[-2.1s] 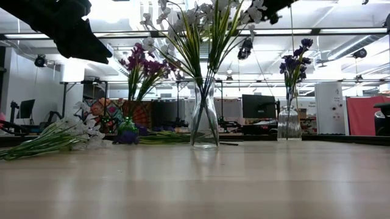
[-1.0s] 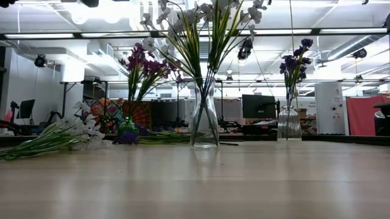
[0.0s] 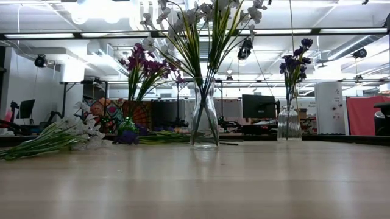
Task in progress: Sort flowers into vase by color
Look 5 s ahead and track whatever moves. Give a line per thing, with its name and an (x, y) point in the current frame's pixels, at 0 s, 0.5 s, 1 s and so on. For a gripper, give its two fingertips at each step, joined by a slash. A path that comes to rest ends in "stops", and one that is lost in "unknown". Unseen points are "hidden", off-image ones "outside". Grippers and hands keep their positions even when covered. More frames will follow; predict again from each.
magenta flower bunch: hidden hidden (80, 15) (128, 26) (119, 29) (115, 24) (120, 14) (126, 12) (133, 12) stops

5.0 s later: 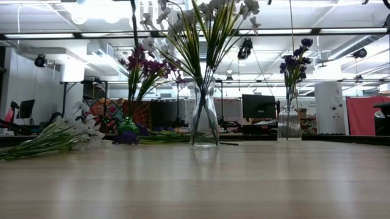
magenta flower bunch: (133, 12) (153, 12) (167, 11) hidden hidden hidden (130, 2) (132, 4) (135, 7) (125, 4) (114, 13)

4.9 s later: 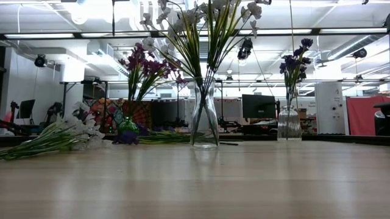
magenta flower bunch: (113, 12) (118, 15) (130, 29) (131, 44) (127, 54) (127, 58) (129, 61) (130, 64) (130, 66) stops
robot's left gripper: outside outside (141, 10)/(141, 10) (137, 24)/(137, 24) (133, 36)/(133, 36) (136, 50)/(136, 50) (136, 52)/(137, 52) (135, 55)/(135, 55) (136, 57)/(136, 56) (136, 59)/(137, 59) (136, 60)/(137, 60)
robot's right gripper: outside outside outside outside/(221, 4) outside outside outside/(223, 2) stops

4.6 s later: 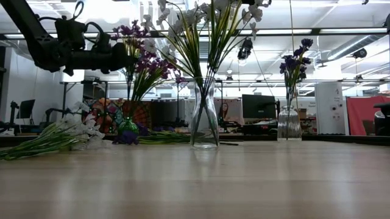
magenta flower bunch: (130, 68) (130, 69) (130, 70) (130, 70) (130, 69) (125, 68) (118, 69) (116, 71) (117, 73) (118, 78) (118, 80)
robot's left gripper: (136, 59)/(137, 59) (136, 61)/(137, 61) (136, 62)/(137, 62) (136, 64)/(138, 62) (130, 69)/(134, 67) (127, 75)/(131, 74) (127, 79)/(130, 78) (128, 77)/(128, 77) (127, 80)/(129, 79) (122, 93)/(129, 90) (114, 98)/(121, 95)

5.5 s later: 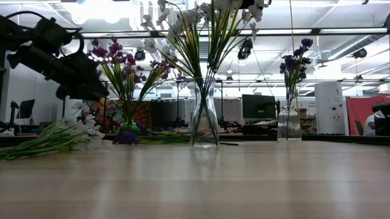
robot's left gripper: (100, 98)/(108, 94) (92, 100)/(101, 92) (90, 97)/(101, 89) (90, 86)/(99, 74) (84, 65)/(92, 52) (85, 18)/(85, 2) (98, 12)/outside (100, 9)/outside stops
robot's right gripper: (222, 1)/(224, 9) (222, 2)/(225, 10) (222, 3)/(225, 11) (222, 4)/(225, 11) (223, 6)/(225, 13) (222, 8)/(226, 14) (215, 12)/(221, 16) (215, 58)/(220, 60) (227, 69)/(231, 71) (245, 69)/(246, 72) (248, 98)/(249, 99)

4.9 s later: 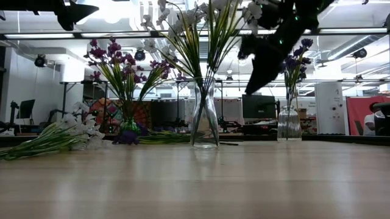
clear glass vase with white flowers: (205, 112) (205, 112) (205, 112) (208, 112) (211, 112) (213, 112) stops
robot's left gripper: (100, 9)/outside (100, 9)/outside (100, 9)/outside (100, 9)/outside (100, 9)/outside (99, 11)/outside (99, 11)/outside (99, 11)/outside (103, 17)/(103, 4) (105, 20)/(106, 7) (105, 21)/(106, 8)
robot's right gripper: (247, 90)/(248, 93) (239, 115)/(242, 115) (234, 141)/(238, 138) (235, 136)/(239, 133) (249, 127)/(253, 125) (258, 111)/(261, 111) (252, 93)/(255, 93) (265, 79)/(268, 80) (271, 96)/(274, 98) (271, 96)/(274, 99) (269, 93)/(273, 96)

